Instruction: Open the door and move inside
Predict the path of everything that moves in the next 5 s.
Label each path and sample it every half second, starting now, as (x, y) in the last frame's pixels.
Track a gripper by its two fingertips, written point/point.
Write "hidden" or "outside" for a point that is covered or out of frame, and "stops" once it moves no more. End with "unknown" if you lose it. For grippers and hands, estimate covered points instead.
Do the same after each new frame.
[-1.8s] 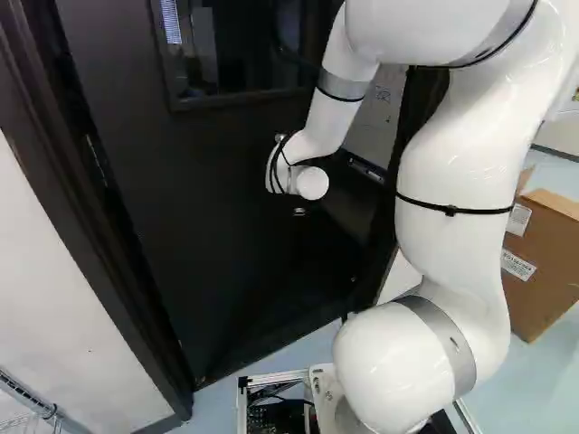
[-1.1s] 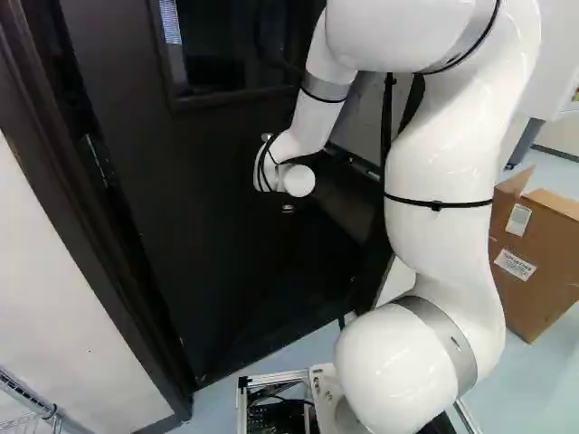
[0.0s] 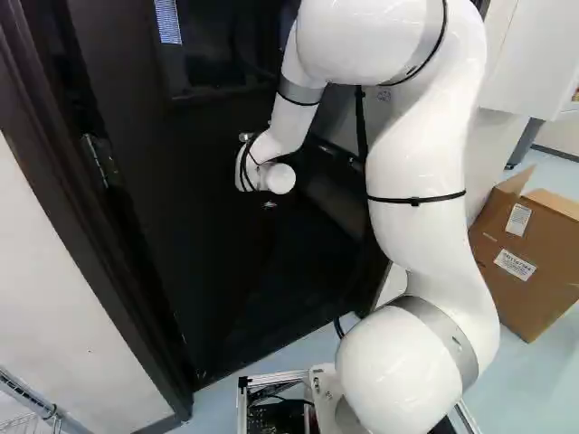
dark door with window: (194, 148) (188, 148) (182, 148) (174, 147) (165, 147) (156, 148) (147, 148) (139, 149) (132, 150) (128, 151) (127, 151)
robot's right gripper: (238, 169)/(270, 167) (227, 169)/(259, 167) (216, 170)/(248, 167) (204, 171)/(237, 167) (193, 173)/(226, 166) (182, 175)/(215, 167) (173, 178)/(206, 168) (164, 182)/(197, 169) (158, 184)/(192, 170) (162, 184)/(196, 170) (173, 183)/(206, 170)

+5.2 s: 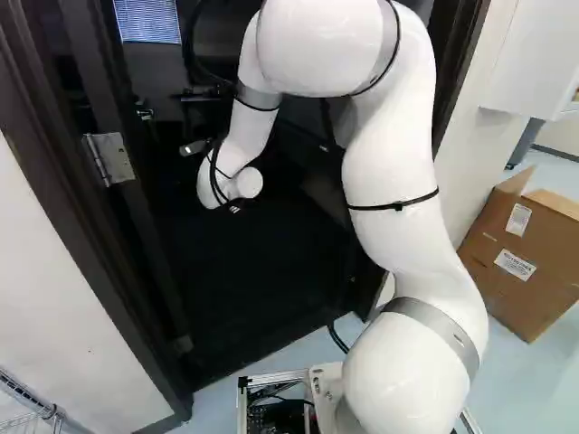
robot's right gripper: (178, 183)/(211, 170) (190, 182)/(222, 170) (202, 182)/(235, 171) (208, 181)/(240, 170) (223, 180)/(256, 170) (248, 180)/(282, 172) (274, 185)/(311, 180) (291, 192)/(330, 189) (299, 196)/(338, 194) stops

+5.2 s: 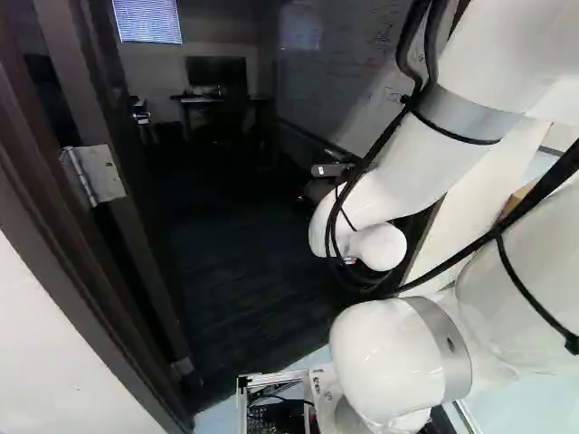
dark door with window: (122, 158) (113, 165) (114, 172) (124, 178) (128, 184) (123, 194) (112, 205) (101, 215) (92, 224) (84, 233) (76, 244)

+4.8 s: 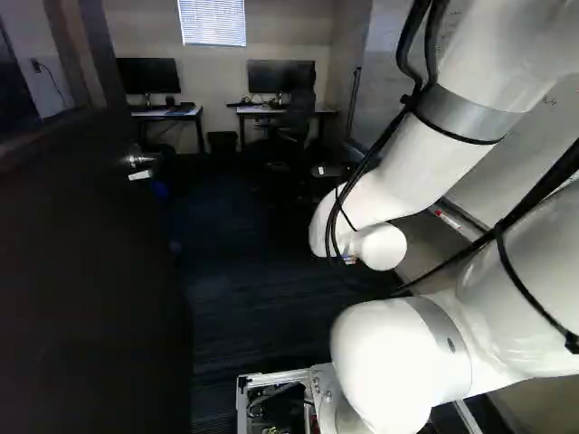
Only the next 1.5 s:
dark door with window: (80, 238) (70, 252) (60, 276) (47, 316)

